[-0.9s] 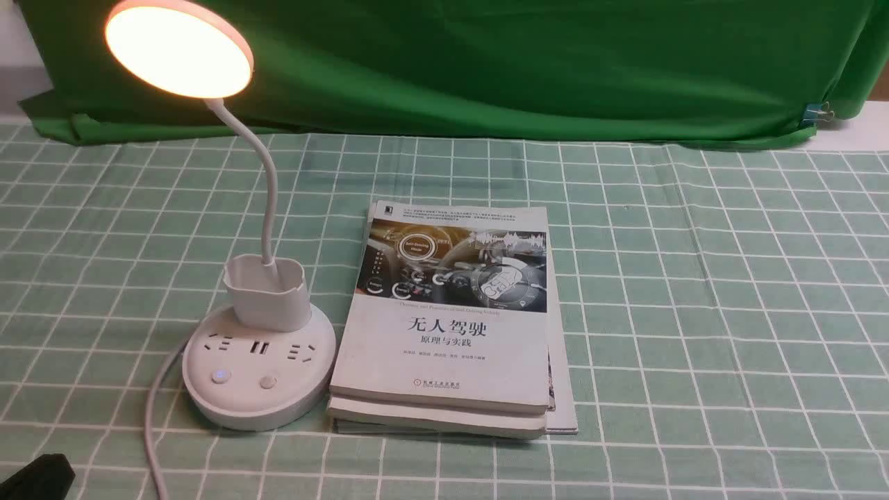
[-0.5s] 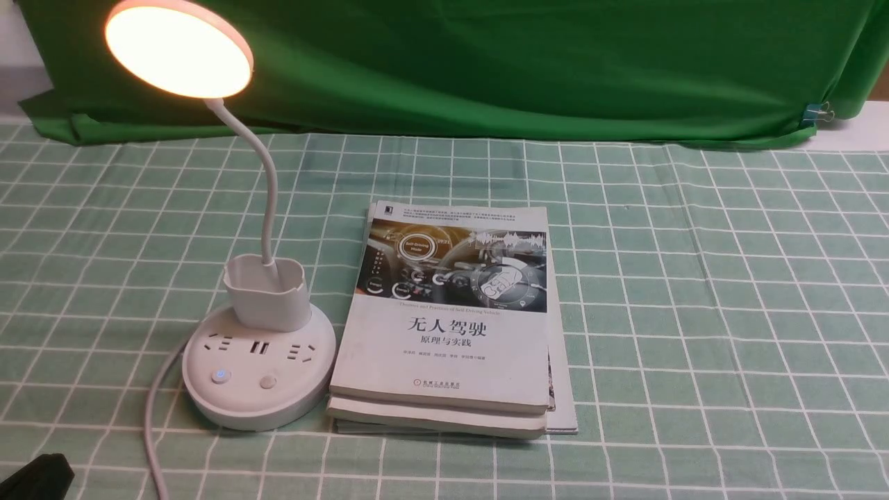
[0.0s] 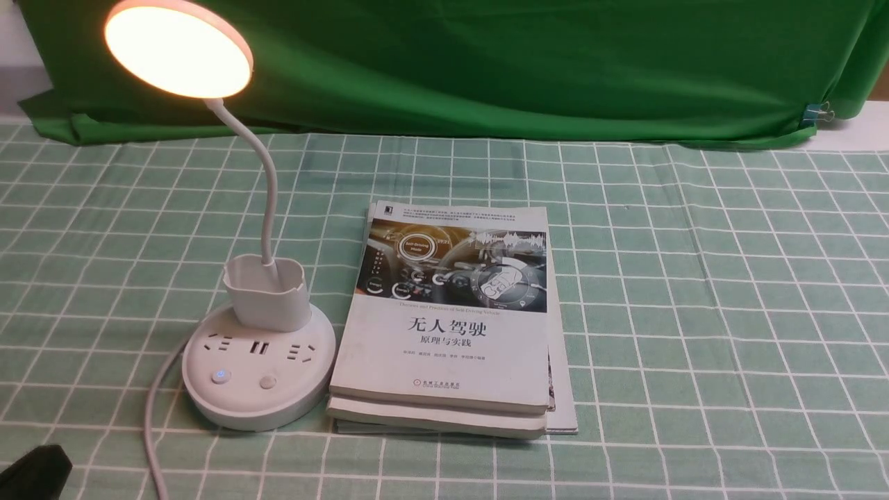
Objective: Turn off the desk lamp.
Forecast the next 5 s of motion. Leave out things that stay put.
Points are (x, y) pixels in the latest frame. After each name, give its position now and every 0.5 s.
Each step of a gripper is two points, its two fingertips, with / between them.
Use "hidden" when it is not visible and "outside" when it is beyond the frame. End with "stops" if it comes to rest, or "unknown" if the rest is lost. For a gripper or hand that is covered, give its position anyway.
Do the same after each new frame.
robot's left gripper: (40, 469)/(40, 469) outside (130, 425)/(130, 425) (246, 420)/(246, 420) (265, 389)/(265, 389) (274, 382)/(274, 382) (274, 382)/(274, 382) (275, 390)/(275, 390) (269, 361)/(269, 361) (274, 388)/(274, 388) (257, 360)/(257, 360)

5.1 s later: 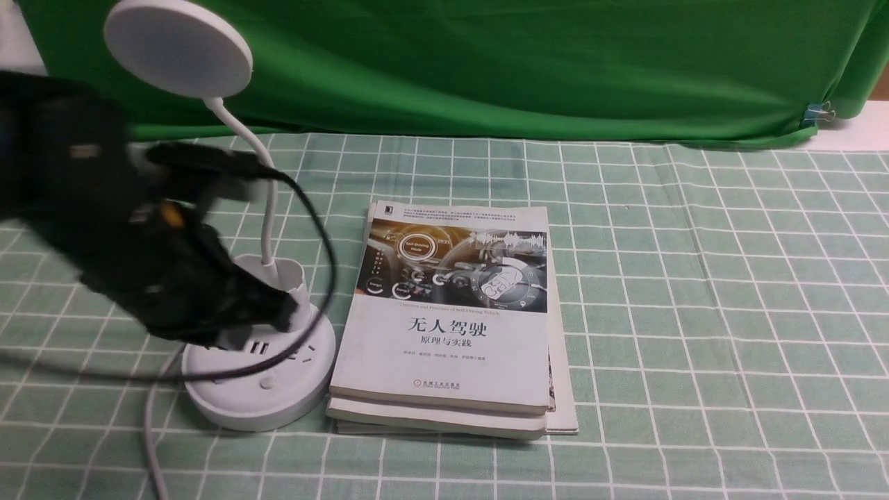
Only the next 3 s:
robot's left gripper: (243, 341)/(243, 341) (109, 389)/(109, 389) (88, 433)/(88, 433) (63, 426)/(64, 426) (20, 473)/(20, 473) stops

